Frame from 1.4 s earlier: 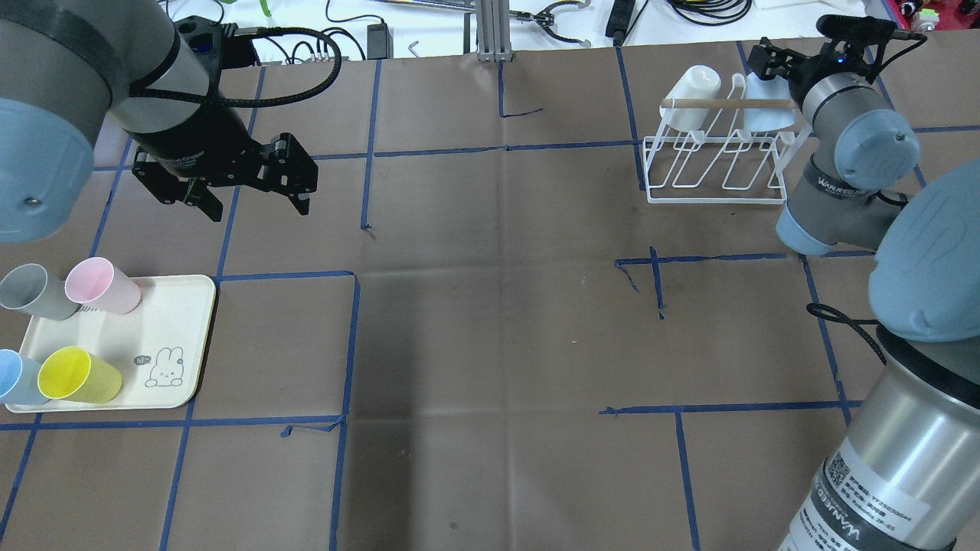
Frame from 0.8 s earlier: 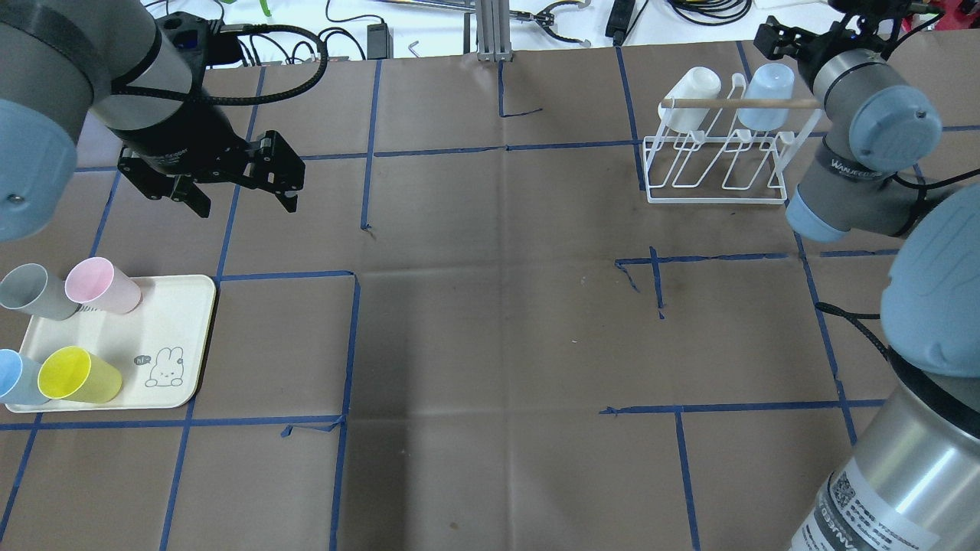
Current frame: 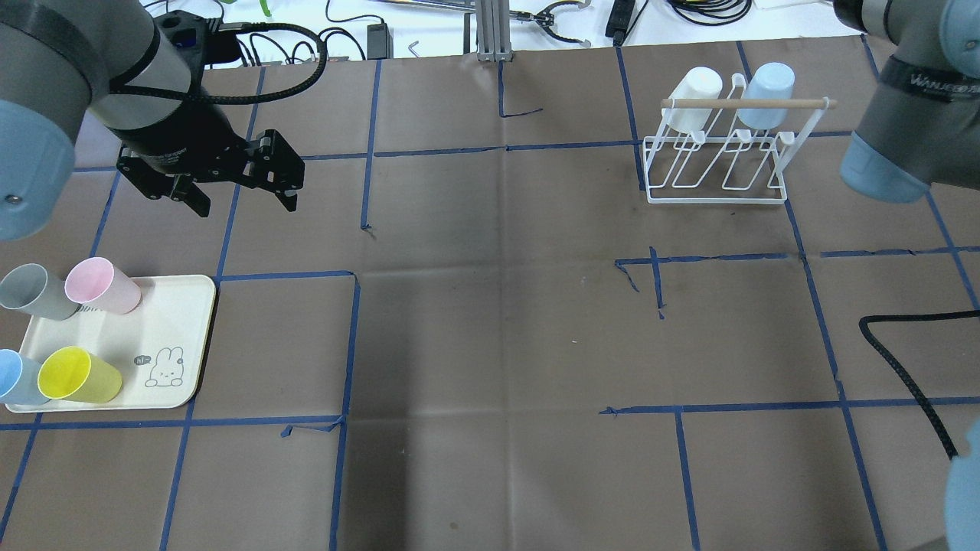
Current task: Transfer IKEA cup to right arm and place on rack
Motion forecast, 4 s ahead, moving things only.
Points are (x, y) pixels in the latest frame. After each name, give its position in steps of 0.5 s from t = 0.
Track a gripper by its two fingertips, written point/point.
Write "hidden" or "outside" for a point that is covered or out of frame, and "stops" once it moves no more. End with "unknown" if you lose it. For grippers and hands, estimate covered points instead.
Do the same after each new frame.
robot's right gripper: outside (753, 23)/(823, 33) (691, 88)/(767, 91) (675, 138)/(754, 138) (681, 142)/(764, 142) (679, 146)/(761, 146) (680, 157)/(763, 157) stops

